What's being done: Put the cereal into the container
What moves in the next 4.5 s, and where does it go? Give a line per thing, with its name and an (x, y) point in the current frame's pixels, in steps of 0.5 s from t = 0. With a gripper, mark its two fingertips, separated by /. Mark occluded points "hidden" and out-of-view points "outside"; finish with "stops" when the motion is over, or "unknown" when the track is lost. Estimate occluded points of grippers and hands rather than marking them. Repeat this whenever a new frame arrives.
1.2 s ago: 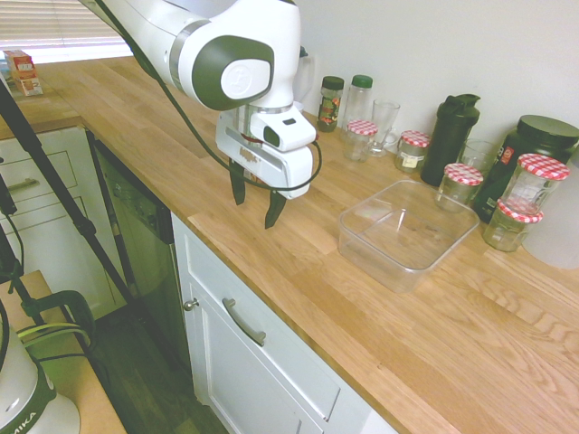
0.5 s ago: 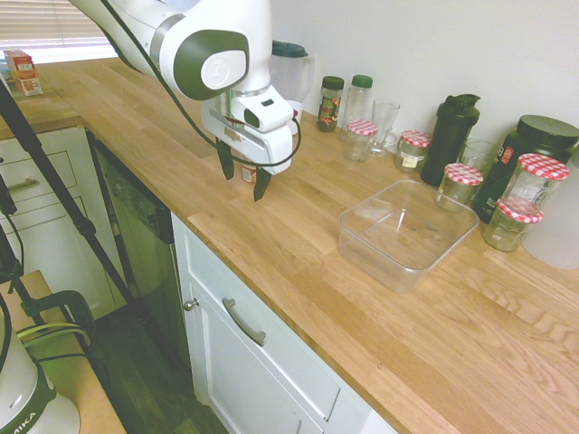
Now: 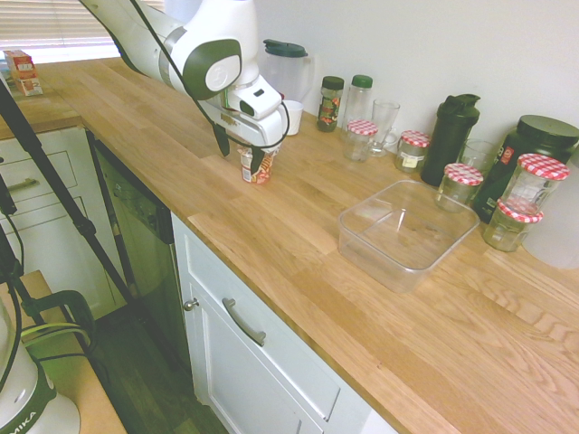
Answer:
small red and white cereal cup: (257, 163) (256, 161) (255, 159) (254, 157) (263, 149) (309, 136) (371, 156) (406, 200) (413, 225) (407, 229)
gripper: (255, 170)/(229, 153) (262, 167)/(234, 155) (268, 168)/(240, 158) (269, 165)/(240, 155) (271, 162)/(248, 154) (315, 136)/(291, 126) (391, 160)/(363, 147) (423, 211)/(395, 192) (427, 240)/(401, 221) (419, 242)/(393, 223)

